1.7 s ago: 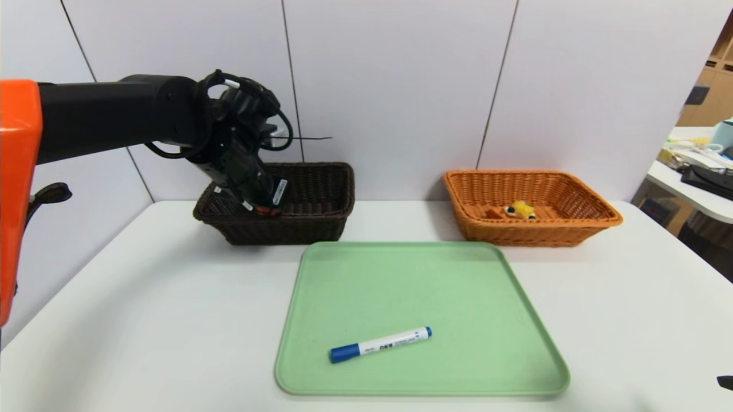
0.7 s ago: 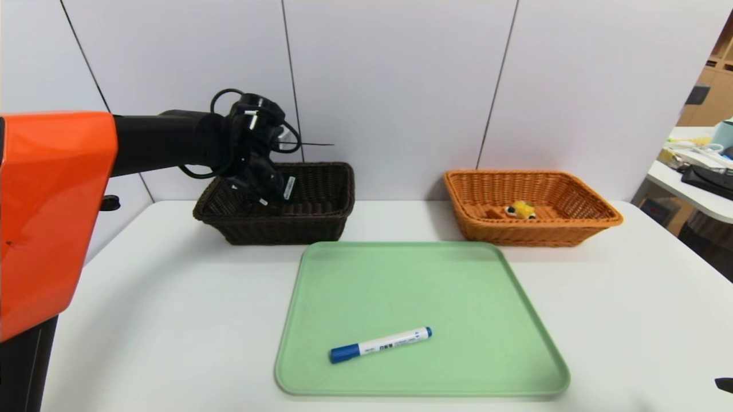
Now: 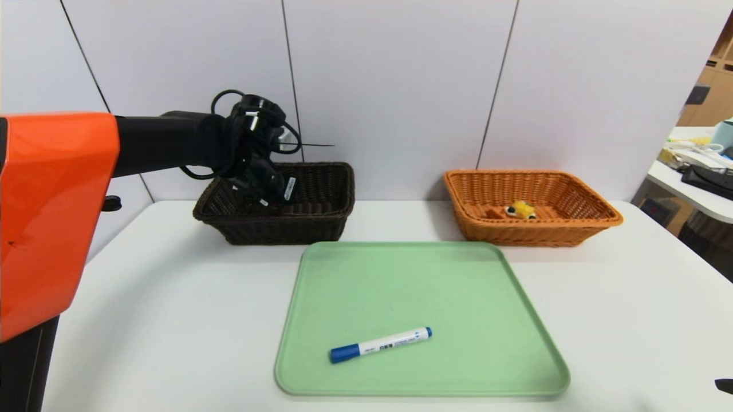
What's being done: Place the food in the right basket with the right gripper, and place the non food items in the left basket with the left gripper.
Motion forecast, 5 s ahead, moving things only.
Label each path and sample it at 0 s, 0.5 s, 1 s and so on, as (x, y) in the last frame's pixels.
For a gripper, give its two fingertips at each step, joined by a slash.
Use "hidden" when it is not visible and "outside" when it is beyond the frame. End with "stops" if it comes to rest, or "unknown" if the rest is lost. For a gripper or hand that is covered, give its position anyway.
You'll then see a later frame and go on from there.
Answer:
robot's left gripper: (273, 195)/(288, 198) (267, 195)/(295, 201) (261, 188)/(300, 196) (256, 183)/(301, 197) (257, 224)/(296, 265) (268, 270)/(287, 347) (304, 257)/(327, 324) (336, 257)/(360, 319) (352, 281)/(376, 342) (355, 301)/(378, 359) (352, 312)/(373, 370)
robot's right gripper: outside/(720, 384) outside/(720, 384) outside/(719, 384) outside/(719, 386) outside/(718, 386) outside/(717, 387) outside/(716, 390) outside/(714, 392) outside/(712, 393) stops

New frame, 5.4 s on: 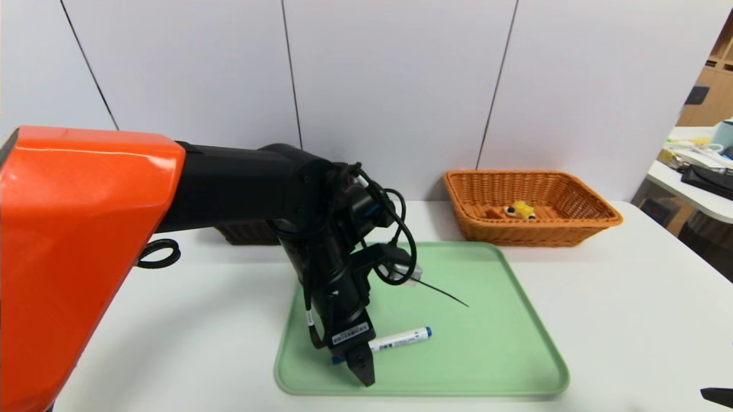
blue and white marker: (380, 344) (380, 344) (380, 344) (380, 344) (380, 344) (380, 344) (380, 338) (380, 329) (383, 319) (379, 264) (360, 225)
robot's left gripper: (350, 320)/(371, 379) (349, 321)/(369, 381) (349, 323)/(369, 382) (350, 321)/(370, 380) (353, 322)/(372, 382) (354, 323)/(373, 381) (363, 337)/(369, 356) (365, 344)/(367, 349) (371, 325)/(373, 330) (372, 271)/(375, 276) (352, 233)/(356, 238)

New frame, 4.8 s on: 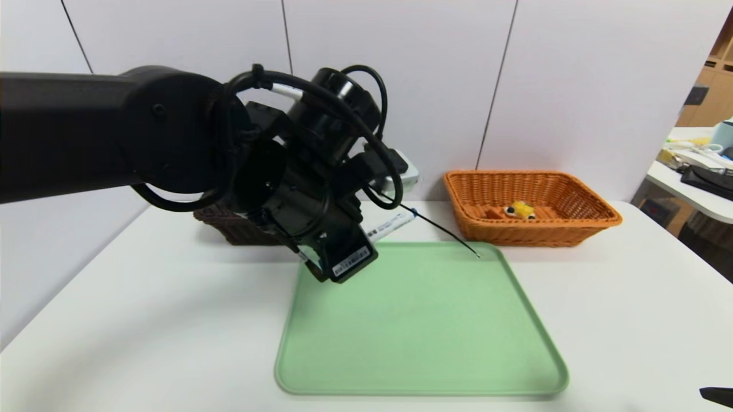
blue and white marker: (368, 238) (341, 205) (309, 172) (298, 175) (295, 178) (296, 182) (299, 201) (298, 208) stops
robot's left gripper: (361, 247)/(364, 252) (330, 209)/(334, 213) (300, 170)/(304, 174) (289, 182)/(292, 185) (290, 180)/(293, 183) (290, 185)/(292, 188) (295, 195)/(297, 198) (291, 190)/(305, 211) (282, 178)/(304, 208) (262, 129)/(292, 165) (197, 123)/(239, 164)

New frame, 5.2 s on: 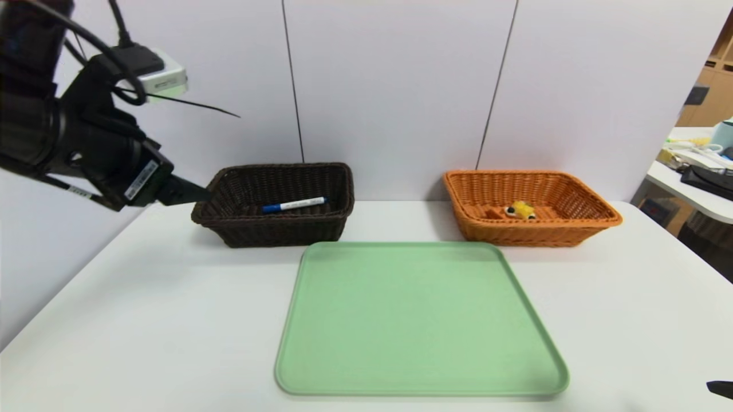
robot's left gripper: (162, 147)/(209, 189) (69, 224)/(132, 272) (2, 305)/(77, 354) outside/(51, 398) outside outside outside outside outside outside outside
robot's right gripper: outside/(711, 387) outside/(724, 378) outside (707, 400)/outside outside outside outside outside outside outside outside

